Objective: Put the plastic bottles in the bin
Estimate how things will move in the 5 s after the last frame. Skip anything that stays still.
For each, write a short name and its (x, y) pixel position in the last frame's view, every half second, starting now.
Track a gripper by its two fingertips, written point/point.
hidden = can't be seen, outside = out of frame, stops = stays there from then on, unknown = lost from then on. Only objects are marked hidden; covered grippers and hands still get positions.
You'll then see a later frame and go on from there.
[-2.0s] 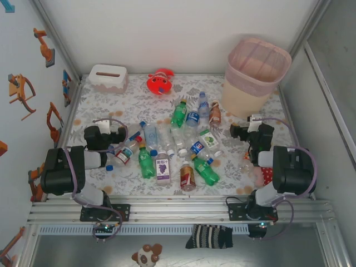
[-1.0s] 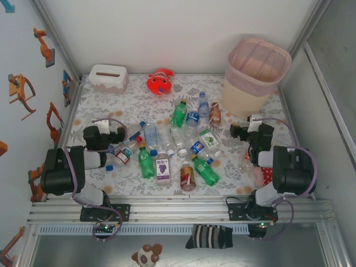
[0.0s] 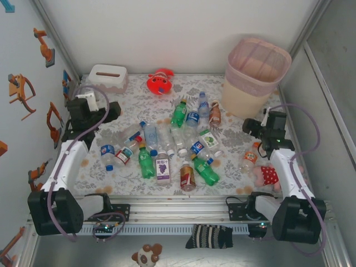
clear bottle with orange cap and label: (250, 158) (250, 158) (251, 154) (251, 150) (253, 134) (255, 99) (258, 65) hidden hidden hidden hidden
beige bin with pink liner: (255, 78) (255, 78) (255, 78) (255, 78) (255, 78) (255, 78) (255, 78) (254, 80) (253, 83) (257, 87) (261, 92)
robot's left gripper: (98, 109)/(116, 106) (105, 112)/(123, 113) (106, 115)/(123, 115) (105, 114)/(122, 115) (103, 114)/(121, 114) (102, 113)/(120, 113) (101, 113)/(119, 114) (101, 114)/(120, 115) stops
robot's right gripper: (248, 123)/(264, 129) (245, 145)/(260, 152) (241, 152)/(254, 158) (242, 151)/(252, 157) (253, 121)/(264, 127) (267, 64)/(278, 70) (259, 45)/(267, 51) (248, 62)/(255, 68) (251, 84)/(260, 88) (272, 91)/(283, 94) (246, 87)/(256, 90)

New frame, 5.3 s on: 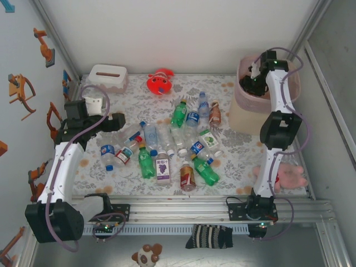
round clear bottle with blue label: (107, 154) (107, 154) (107, 154) (107, 154) (107, 154) (106, 152) (104, 146) (104, 129) (127, 99) (151, 96) (158, 97)
robot's left gripper: (104, 117)/(122, 118) (103, 122)/(121, 123) (101, 132)/(119, 133) (97, 146)/(112, 142) (99, 150)/(113, 146) (102, 151)/(113, 148) (101, 148)/(111, 145) (97, 124)/(108, 121) (122, 94)/(130, 98) (150, 89)/(153, 100) (163, 90)/(165, 102)
robot's right gripper: (238, 92)/(247, 94) (235, 96)/(247, 100) (237, 92)/(250, 96) (247, 78)/(261, 82) (251, 72)/(266, 76) (253, 72)/(268, 76) (253, 76)/(268, 81) (245, 79)/(259, 83) (206, 84)/(213, 80) (179, 98)/(181, 85) (163, 114)/(164, 100)

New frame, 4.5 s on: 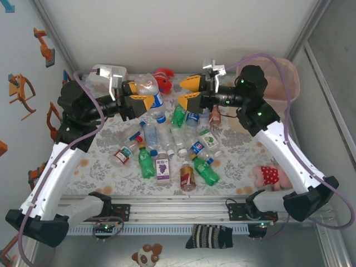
round clear bottle with blue label: (151, 96) (158, 97) (164, 98) (184, 85) (222, 61) (254, 68) hidden hidden hidden hidden hidden
robot's left gripper: (150, 89)/(153, 100) (163, 90)/(165, 102) (165, 90)/(168, 103) (153, 85)/(161, 104) (141, 91)/(154, 108) (138, 97)/(152, 112) (135, 103)/(150, 116) (133, 111)/(148, 123) (129, 115)/(144, 126) (128, 119)/(143, 129) (128, 122)/(143, 132)
robot's right gripper: (179, 98)/(181, 86) (163, 114)/(164, 100) (163, 111)/(163, 102) (169, 104)/(172, 97) (217, 68)/(225, 65) (251, 70)/(260, 71) (253, 94)/(261, 95) (245, 106)/(253, 107) (240, 111)/(251, 113) (240, 106)/(254, 108) (247, 92)/(261, 93)

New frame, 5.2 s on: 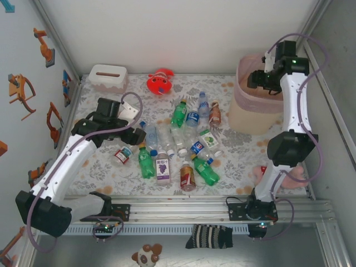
clear bottle with red cap and label: (126, 152) (126, 152) (126, 152) (126, 152) (126, 151) (127, 135) (136, 109) (156, 100) (171, 99) (174, 98) (174, 96)
robot's left gripper: (129, 125)/(142, 135) (125, 139)/(138, 149) (119, 149)/(131, 159) (116, 155)/(127, 165) (118, 157)/(126, 164) (118, 144)/(127, 150) (136, 113)/(144, 119) (165, 104)/(168, 115) (179, 103)/(181, 116) stops
robot's right gripper: (250, 85)/(265, 87) (255, 76)/(271, 78) (257, 75)/(273, 77) (256, 75)/(272, 77) (257, 76)/(273, 77) (257, 80)/(273, 81) (226, 82)/(239, 80) (196, 85)/(202, 73) (176, 100)/(179, 84) (169, 107)/(170, 94) (169, 105)/(170, 95)

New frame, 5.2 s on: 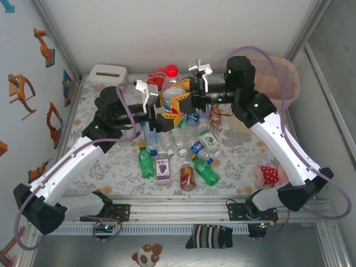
clear bottle with red cap and label: (174, 95) (212, 83) (251, 70) hidden hidden hidden hidden hidden hidden hidden hidden
robot's left gripper: (177, 100)/(181, 118) (160, 95)/(170, 114) (156, 96)/(168, 112) (152, 97)/(165, 110) (149, 97)/(162, 109) (148, 98)/(161, 109) (147, 100)/(160, 111) (144, 110)/(157, 119) (133, 118)/(145, 126) (120, 129)/(133, 136) (122, 136)/(134, 143)
robot's right gripper: (170, 102)/(171, 92) (198, 71)/(204, 64) (244, 62)/(256, 62) (266, 79)/(280, 78) (263, 99)/(276, 99) (260, 109)/(273, 109) (260, 104)/(277, 105) (267, 88)/(285, 90) (260, 80)/(277, 83) (255, 82)/(272, 85) (253, 82)/(270, 85)

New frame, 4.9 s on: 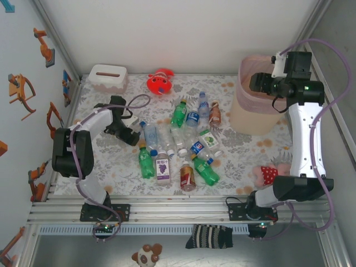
square clear bottle with blue cap: (130, 133) (130, 133) (130, 133) (128, 132) (134, 113) (151, 107) (172, 105) (181, 108) (185, 109) stops
robot's left gripper: (121, 135)/(134, 143) (123, 139)/(134, 145) (122, 140)/(131, 145) (121, 139)/(129, 143) (126, 125)/(134, 128) (146, 107)/(151, 113) (172, 112)/(172, 122) (183, 114)/(182, 126) (186, 114)/(185, 126) (186, 114)/(185, 127) (180, 107)/(182, 127)
robot's right gripper: (253, 82)/(270, 85) (252, 83)/(269, 86) (252, 84)/(269, 87) (250, 84)/(267, 86) (241, 81)/(257, 83) (216, 78)/(228, 75) (197, 91)/(201, 76) (187, 106)/(187, 86) (182, 108)/(181, 93) (182, 107)/(181, 94) (185, 99)/(187, 88)

